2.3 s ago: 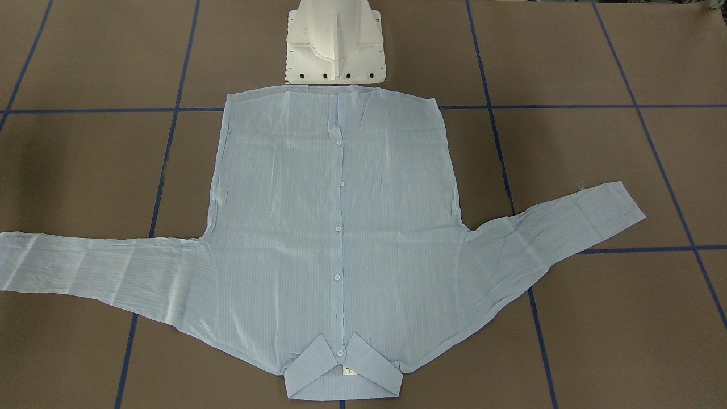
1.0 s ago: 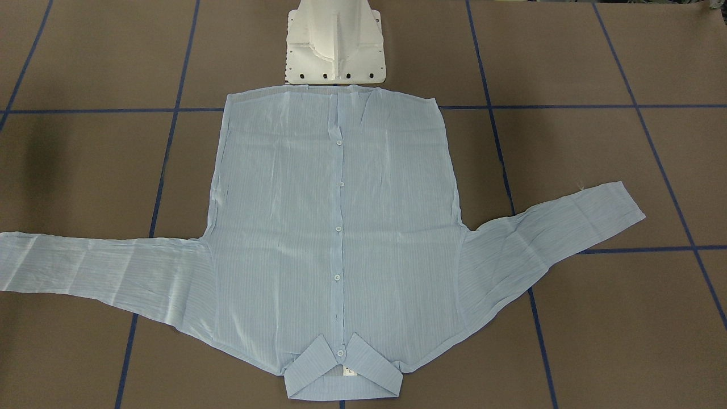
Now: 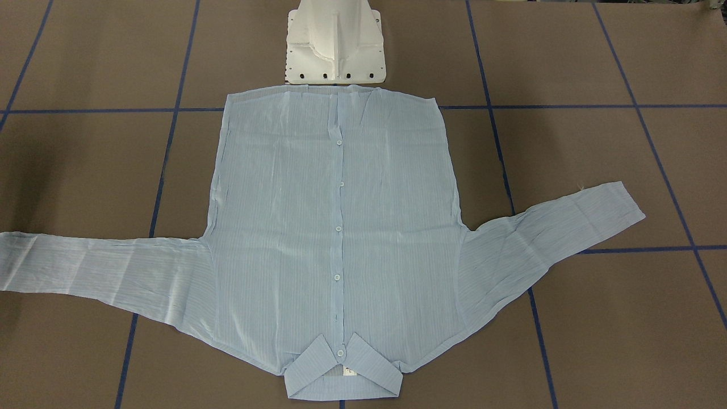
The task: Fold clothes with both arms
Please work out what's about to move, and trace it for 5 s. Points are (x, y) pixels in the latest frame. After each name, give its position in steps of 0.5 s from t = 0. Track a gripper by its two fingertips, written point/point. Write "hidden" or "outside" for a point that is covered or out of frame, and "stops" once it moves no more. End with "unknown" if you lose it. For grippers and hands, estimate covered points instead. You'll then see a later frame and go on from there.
light blue button-up shirt: (331, 235) (331, 235) (331, 235) (331, 235) (332, 235) (343, 235) (355, 235) (365, 235) stops
robot's left gripper: outside outside outside outside outside outside outside outside outside/(702, 173) (687, 224)/(650, 220) (666, 226)/(635, 226)
robot's right gripper: outside outside outside outside outside (79, 278)/(78, 277) (219, 277)/(219, 277) (355, 284)/(354, 283) (411, 264)/(387, 254) (433, 243)/(393, 228) (397, 243)/(358, 227)

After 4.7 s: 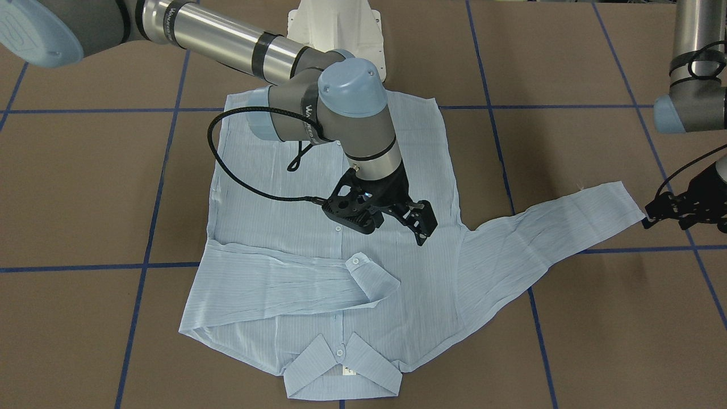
light blue button-up shirt: (366, 235) (366, 235) (366, 235) (365, 235) (360, 236) (351, 237) (340, 238) (334, 239) stops
robot's left gripper: (681, 227)/(644, 225) (660, 225)/(630, 225) (642, 222)/(618, 221) (627, 217)/(623, 217) (602, 213)/(602, 213) (505, 224)/(504, 224) (375, 233)/(374, 233) (295, 234)/(285, 235) (299, 205)/(260, 203) (362, 186)/(326, 180) (384, 194)/(349, 189)
robot's right gripper: (421, 242)/(382, 226) (392, 244)/(353, 228) (384, 249)/(346, 233) (383, 251)/(344, 234) (361, 252)/(324, 235) (263, 259)/(227, 244) (187, 265)/(151, 251) (165, 262)/(130, 249) (215, 234)/(182, 222) (257, 154)/(226, 142) (264, 119)/(237, 105)

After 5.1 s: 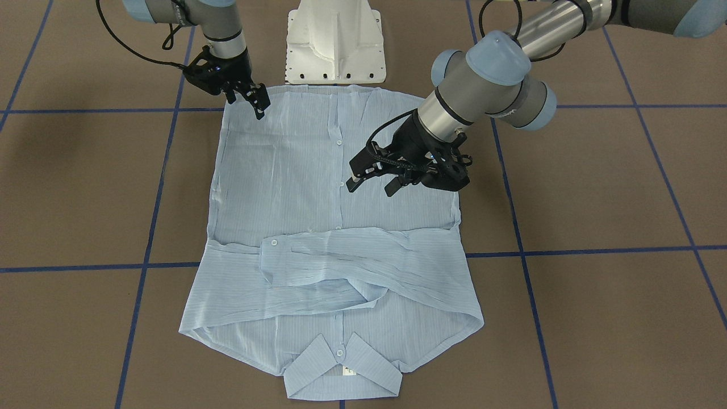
robot's left gripper: (385, 194)/(350, 189) (385, 195)/(350, 190) (386, 195)/(351, 191) (386, 196)/(351, 191) (400, 193)/(367, 191) (424, 149)/(393, 151) (446, 114)/(417, 120) (442, 104)/(417, 110) (431, 105)/(425, 107) (425, 86)/(425, 87) (420, 124)/(420, 124)
robot's right gripper: (260, 118)/(234, 104) (248, 115)/(225, 101) (242, 112)/(221, 100) (235, 109)/(229, 105) (234, 102)/(234, 102) (233, 101)/(233, 101) (233, 102)/(233, 102) (233, 102)/(233, 102) (233, 101)/(233, 101) (234, 97)/(234, 97) (224, 121)/(224, 121)

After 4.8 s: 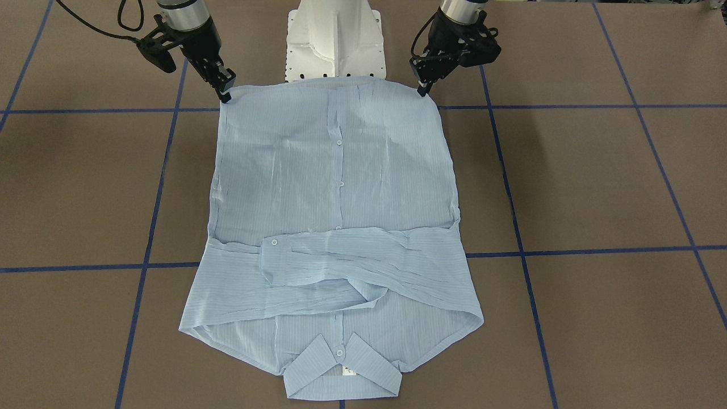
light blue button-up shirt: (334, 235) (333, 268) (333, 288) (333, 295) (332, 296) (332, 297) (332, 298) (332, 298) (332, 298) (325, 287) (316, 272)
robot's left gripper: (421, 97)/(421, 97) (432, 170)/(431, 170) (462, 262)/(462, 263) (475, 329)/(475, 329) (477, 340)/(477, 340) (484, 339)/(476, 341) (498, 331)/(465, 341) (497, 331)/(465, 341) (500, 328)/(468, 338) (500, 316)/(468, 324) (503, 262)/(474, 267)
robot's right gripper: (227, 102)/(227, 102) (212, 166)/(212, 166) (179, 253)/(179, 253) (181, 319)/(181, 319) (188, 332)/(187, 331) (198, 329)/(182, 317) (204, 256)/(177, 234) (218, 238)/(192, 219) (219, 241)/(201, 227) (216, 224)/(215, 224) (206, 196)/(206, 195)

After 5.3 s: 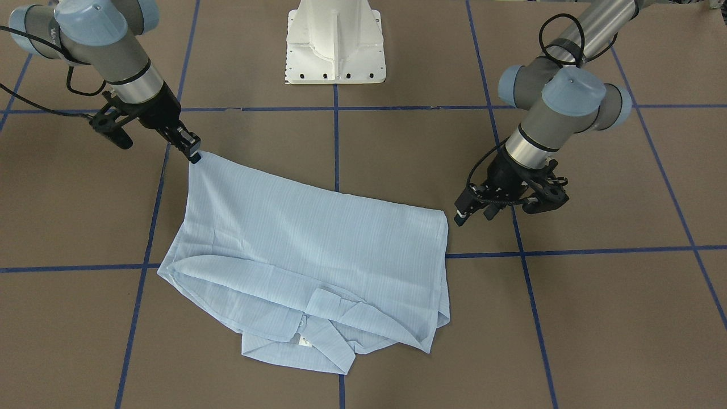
light blue button-up shirt: (310, 262) (297, 223) (285, 188) (284, 189) (284, 190) (285, 190) (292, 200) (305, 217) (318, 234) (325, 242) (325, 242)
robot's left gripper: (486, 220)/(458, 224) (446, 187)/(421, 193) (421, 190)/(395, 196) (410, 195)/(388, 200) (412, 194)/(391, 201) (401, 198)/(400, 198) (414, 252)/(413, 252) (417, 325)/(416, 325) (415, 316)/(395, 320) (449, 255)/(411, 256) (448, 224)/(410, 223)
robot's right gripper: (198, 161)/(198, 161) (216, 98)/(216, 98) (231, 65)/(231, 65) (240, 61)/(228, 54) (235, 83)/(209, 65) (228, 94)/(203, 76) (226, 99)/(201, 80) (247, 129)/(222, 111) (273, 157)/(246, 142) (299, 144)/(261, 141) (296, 134)/(260, 141)

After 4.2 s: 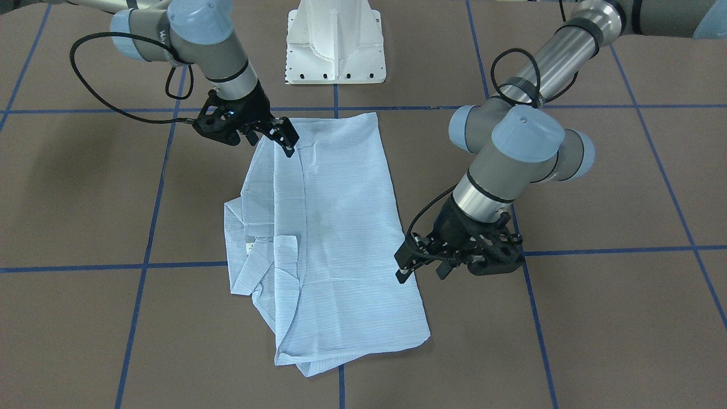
robot's left gripper: (435, 281)/(400, 284) (453, 237)/(414, 237) (438, 209)/(400, 208) (434, 195)/(396, 194) (433, 186)/(395, 185) (426, 179)/(388, 179) (423, 176)/(385, 177) (423, 176)/(385, 176) (423, 176)/(385, 176) (424, 170)/(385, 170) (424, 168)/(385, 168)
robot's right gripper: (290, 155)/(257, 144) (299, 136)/(262, 140) (288, 138)/(253, 147) (258, 157)/(222, 167) (216, 147)/(176, 153) (256, 141)/(220, 132) (283, 142)/(262, 123) (286, 140)/(273, 119) (286, 139)/(273, 119) (283, 140)/(273, 123) (279, 137)/(277, 133)

